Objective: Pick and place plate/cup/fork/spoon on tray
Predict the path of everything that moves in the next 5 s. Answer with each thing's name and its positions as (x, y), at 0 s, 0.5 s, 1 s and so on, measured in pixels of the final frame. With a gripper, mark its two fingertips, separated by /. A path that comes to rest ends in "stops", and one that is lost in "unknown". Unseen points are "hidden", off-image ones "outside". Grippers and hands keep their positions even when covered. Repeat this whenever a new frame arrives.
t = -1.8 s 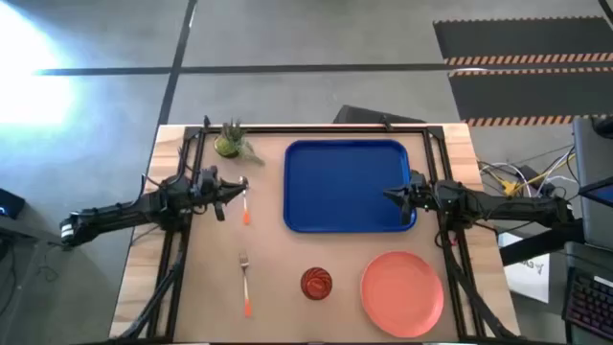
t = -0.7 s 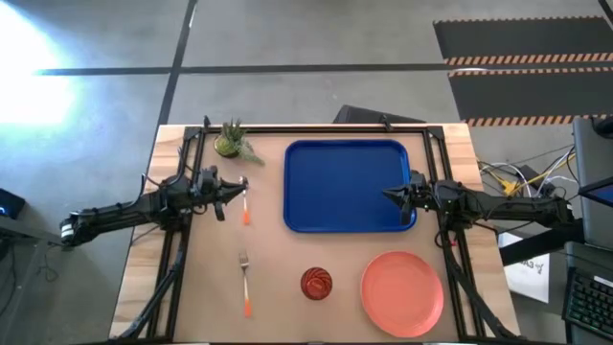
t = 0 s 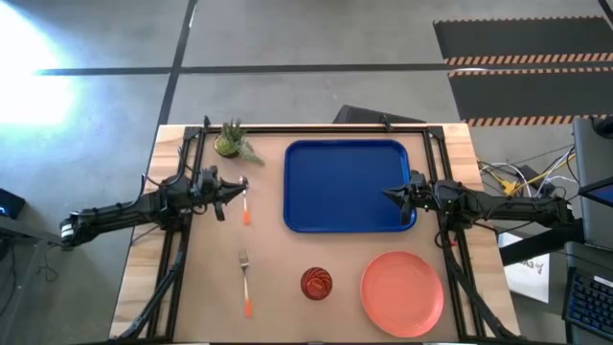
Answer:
robot's left gripper: (245, 189)/(245, 189) (245, 189)/(245, 189) (245, 189)/(245, 189) (245, 185)/(245, 185) (232, 171)/(232, 171) (238, 158)/(238, 163) (254, 163)/(253, 174) (248, 163)/(247, 173) stops
robot's right gripper: (381, 193)/(381, 193) (381, 191)/(381, 191) (384, 177)/(384, 177) (386, 175)/(386, 175) (389, 171)/(389, 171) (396, 154)/(396, 154) (366, 152)/(368, 145) (379, 183)/(384, 177) (380, 215)/(385, 209) (391, 253)/(396, 246) (390, 258)/(395, 250)

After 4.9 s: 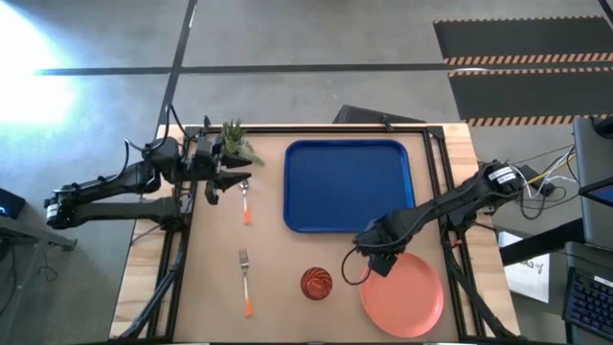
pink plate: (402, 294) (398, 296) (394, 299) (377, 282) (372, 227) (369, 189) (366, 192) (363, 198) stops
robot's right gripper: (388, 259)/(393, 252) (382, 263)/(387, 252) (388, 264)/(391, 258) (383, 251)/(384, 251) (394, 203)/(394, 203) (406, 168)/(406, 168) (392, 185)/(392, 185) (390, 189)/(390, 189) (389, 191)/(393, 189) (389, 186)/(395, 182) (365, 153)/(372, 148)

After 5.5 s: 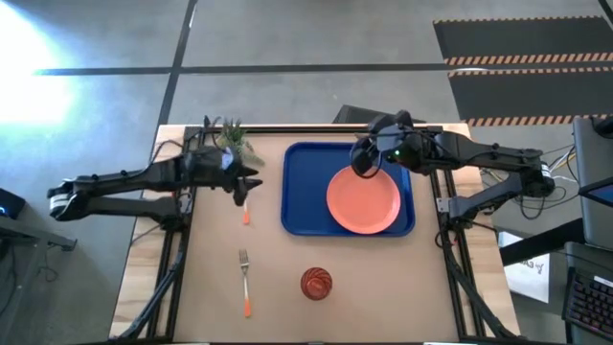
red translucent cup: (316, 284) (316, 284) (316, 284) (316, 284) (316, 284) (316, 284) (316, 284) (316, 284) (316, 284) (318, 282) (337, 244)
robot's left gripper: (257, 172)/(261, 180) (229, 186)/(237, 190) (236, 184)/(244, 188) (244, 177)/(251, 182) (262, 193)/(265, 197) (270, 180)/(271, 184) (260, 167)/(259, 174) stops
robot's right gripper: (357, 135)/(363, 129) (354, 142)/(360, 136) (352, 146)/(357, 139) (352, 146)/(358, 139) (349, 157)/(353, 151) (346, 206)/(348, 200) (327, 250)/(328, 244) (322, 271)/(324, 265) (323, 269)/(325, 263) (323, 276)/(325, 270) (319, 271)/(319, 270)

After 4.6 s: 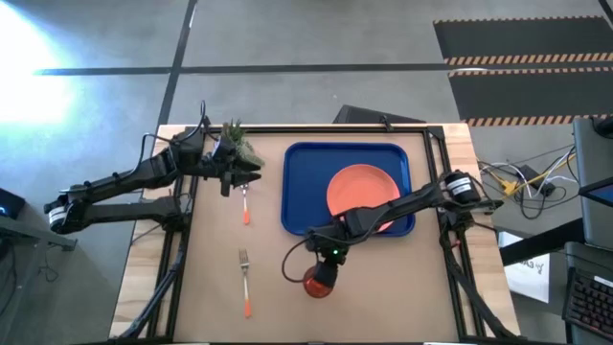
red translucent cup: (318, 282) (342, 235) (367, 187) (389, 154) (398, 153) (395, 157) (396, 152) (397, 157) stops
robot's right gripper: (321, 277)/(324, 271) (315, 262)/(315, 262) (355, 176)/(355, 176) (403, 135)/(403, 135) (401, 152)/(401, 152) (400, 154)/(400, 154) (401, 144)/(401, 144) (402, 153)/(402, 153) (396, 152)/(396, 152) (397, 151)/(398, 150) (395, 141)/(399, 139)

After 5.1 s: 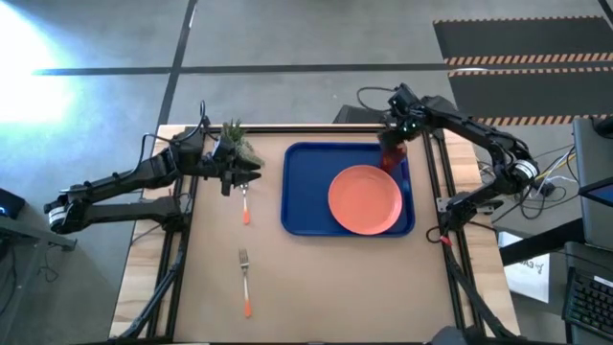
robot's left gripper: (258, 167)/(258, 174) (257, 172)/(258, 178) (244, 174)/(250, 180) (245, 182)/(251, 187) (242, 174)/(249, 180) (239, 174)/(246, 180) (242, 182)/(247, 187) (247, 177)/(252, 183) stops
robot's right gripper: (394, 135)/(398, 133) (381, 105)/(385, 104) (342, 117)/(344, 114) (330, 145)/(331, 140) stops

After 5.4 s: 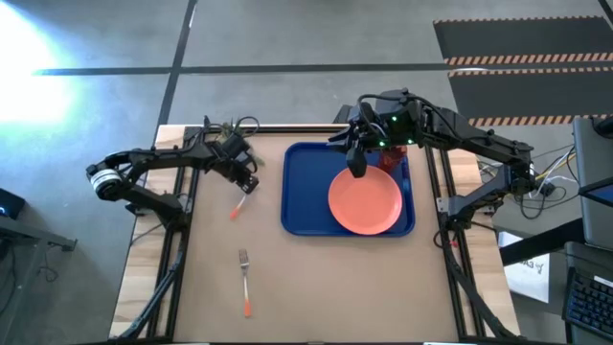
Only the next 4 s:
spoon with orange handle: (244, 198) (245, 198) (245, 198) (245, 198) (245, 198) (245, 198) (253, 186) (269, 179) (296, 181)
robot's left gripper: (251, 179)/(252, 179) (240, 185)/(245, 189) (240, 195)/(246, 199) (241, 196)/(247, 200) (242, 200)/(248, 204) (245, 201)/(246, 202) (250, 194)/(250, 194) (269, 175)/(269, 175) (297, 183)/(297, 183)

